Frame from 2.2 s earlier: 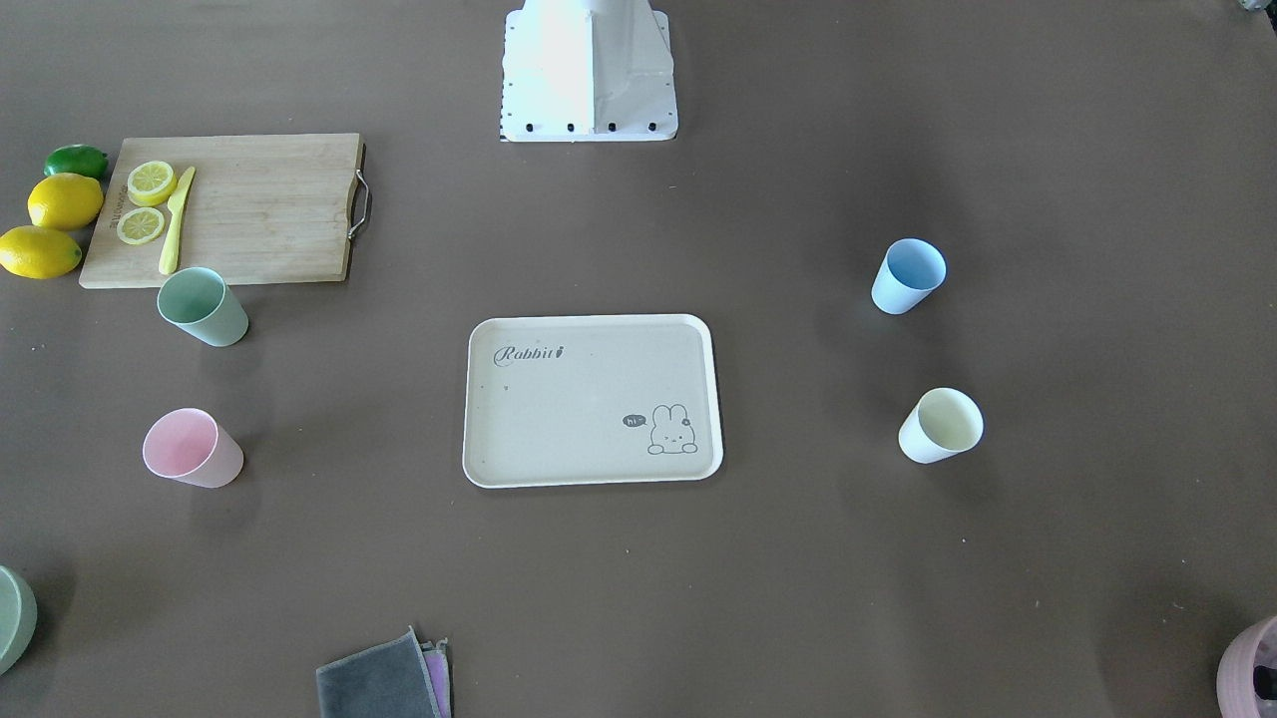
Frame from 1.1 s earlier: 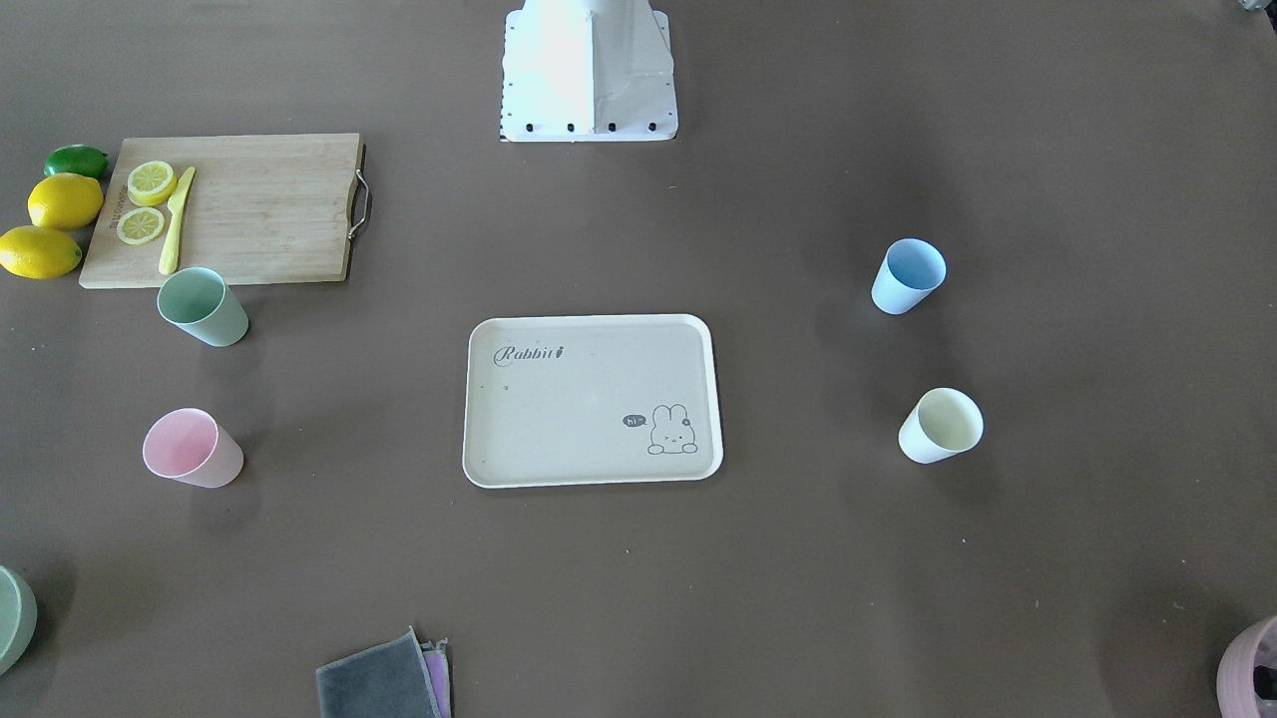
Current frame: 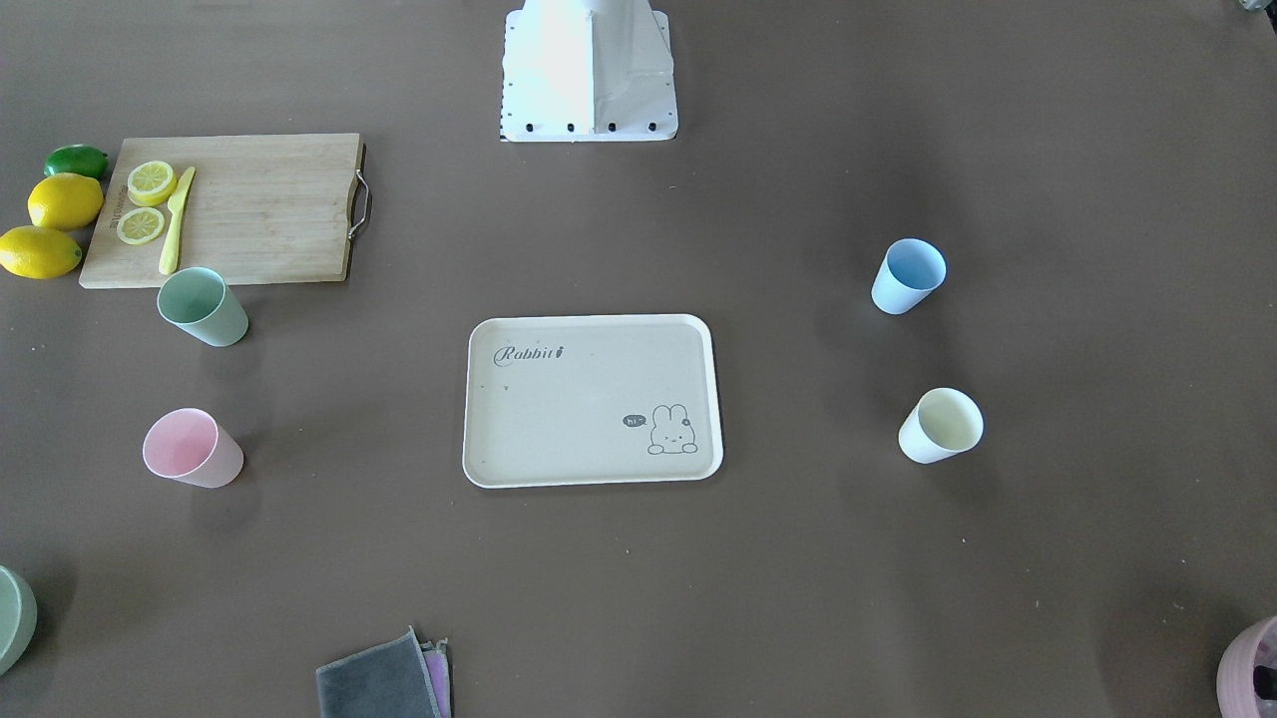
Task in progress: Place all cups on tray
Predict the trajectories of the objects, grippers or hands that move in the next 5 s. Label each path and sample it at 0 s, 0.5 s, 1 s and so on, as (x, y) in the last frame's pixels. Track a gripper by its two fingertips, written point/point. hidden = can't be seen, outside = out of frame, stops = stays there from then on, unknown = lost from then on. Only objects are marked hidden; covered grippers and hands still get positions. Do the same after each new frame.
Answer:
green cup: (202, 307) (202, 307) (202, 307) (202, 307) (202, 307) (202, 307) (202, 307) (202, 307) (204, 304) (215, 296) (238, 301)
robot's left gripper: outside outside outside/(1241, 316) (1252, 345)/(1172, 335) (1225, 347)/(1149, 339) (1180, 342)/(1109, 338) (1090, 325)/(1023, 323) (1037, 315)/(971, 314) (1019, 309)/(954, 306) (1001, 297)/(937, 293) (987, 283)/(924, 278)
robot's right gripper: outside outside outside outside (114, 293)/(33, 303) (174, 291)/(98, 298) (189, 293)/(114, 299) (194, 295)/(123, 299) (185, 299)/(172, 301) (186, 294)/(183, 294) (199, 298)/(197, 299)

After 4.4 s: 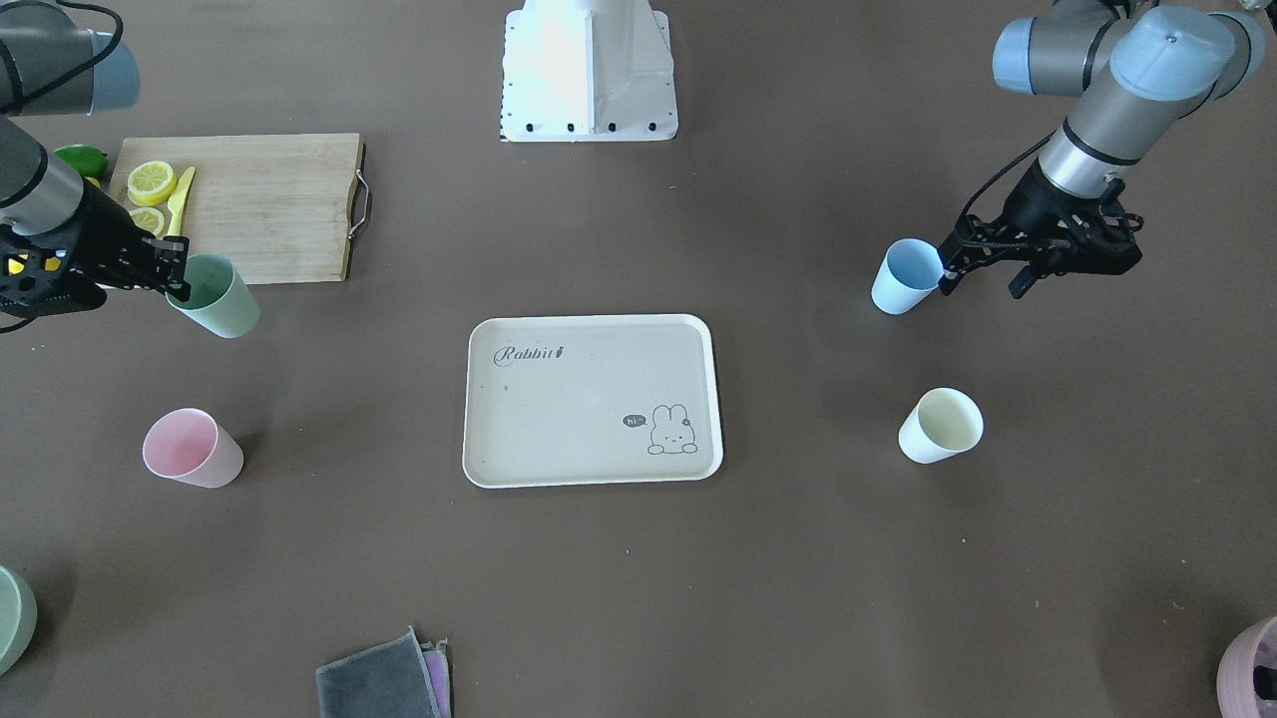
green cup: (211, 295) (234, 300) (264, 303) (311, 301) (377, 301) (439, 310) (495, 339) (522, 355) stops
blue cup: (908, 275) (908, 275) (908, 275) (904, 277) (886, 284) (858, 292) (804, 303) (736, 307) (682, 319) (653, 337) (655, 341)
robot's left gripper: (1001, 299)/(937, 294) (991, 286)/(928, 280) (973, 274)/(912, 268) (949, 277)/(912, 273) (915, 274)/(912, 273) (879, 300)/(877, 300) (834, 311)/(832, 311) (752, 301)/(750, 301) (696, 311)/(694, 311) (672, 332)/(670, 332) (674, 337)/(671, 337)
robot's right gripper: (187, 295)/(184, 295) (194, 297)/(191, 297) (236, 305)/(233, 305) (277, 300)/(275, 300) (343, 291)/(340, 291) (418, 312)/(416, 313) (479, 347)/(476, 347) (505, 353)/(495, 354) (511, 367)/(445, 369) (331, 420)/(251, 418) (155, 443)/(67, 442)

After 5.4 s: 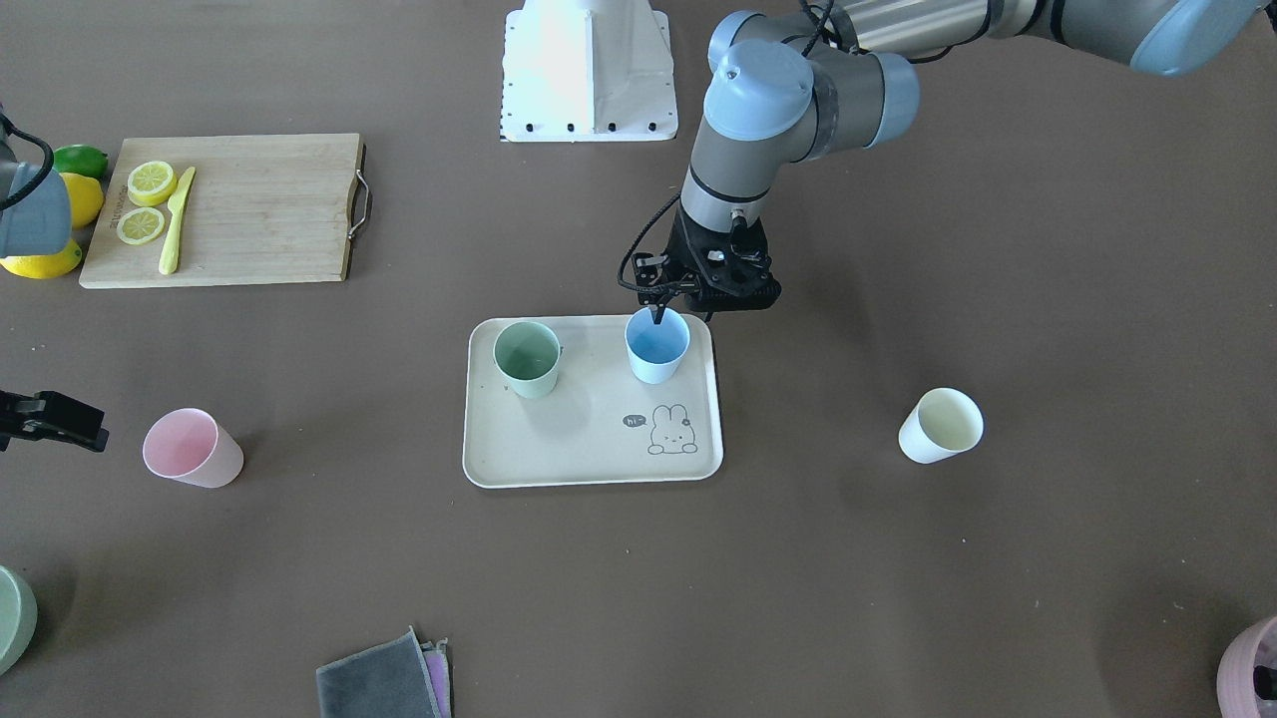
pink cup: (192, 447) (192, 447) (192, 447) (194, 447) (205, 443) (238, 433) (306, 421) (363, 412) (403, 409) (442, 407) (482, 409)
cream cup: (940, 425) (940, 425) (940, 425) (940, 425) (940, 425) (940, 425) (940, 425) (919, 424) (862, 421) (805, 419) (748, 411)
robot's left gripper: (694, 318)/(651, 319) (749, 299)/(673, 299) (818, 301)/(739, 299) (947, 307)/(860, 300) (1052, 332)/(962, 320) (1085, 381)/(998, 368) (1034, 417)/(959, 407) (997, 424)/(932, 415) (947, 432)/(941, 431) (874, 440)/(871, 439) (763, 418)/(761, 417)
robot's right gripper: (104, 442)/(14, 442) (160, 444)/(76, 444) (178, 455)/(97, 456) (180, 456)/(142, 457) (190, 451)/(188, 451) (209, 443)/(206, 444) (269, 430)/(267, 430) (355, 421)/(352, 422) (391, 417)/(388, 417) (426, 407)/(424, 407) (464, 419)/(462, 419)

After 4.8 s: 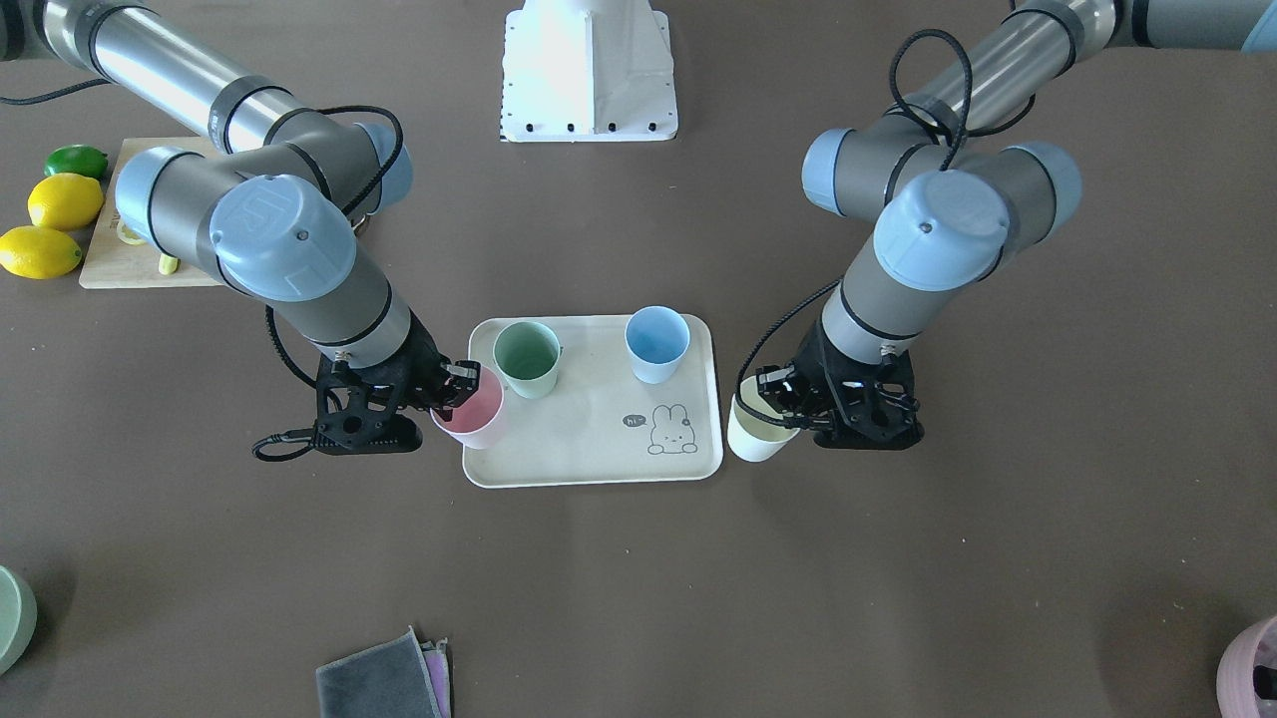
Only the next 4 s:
pink cup: (469, 405) (511, 419) (529, 427) stops
cream cup: (766, 417) (707, 400) (677, 392) stops
robot's left gripper: (790, 424)/(788, 424) (722, 402)/(719, 402) (692, 390)/(690, 390) (689, 394)/(687, 394) (737, 412)/(679, 410) (956, 459)/(867, 453) (1206, 446)/(1114, 446) outside outside
robot's right gripper: (447, 413)/(445, 414) (495, 429)/(493, 429) (515, 432)/(502, 432) (515, 441)/(439, 442) (321, 469)/(233, 482) (132, 456)/(39, 470) outside outside outside

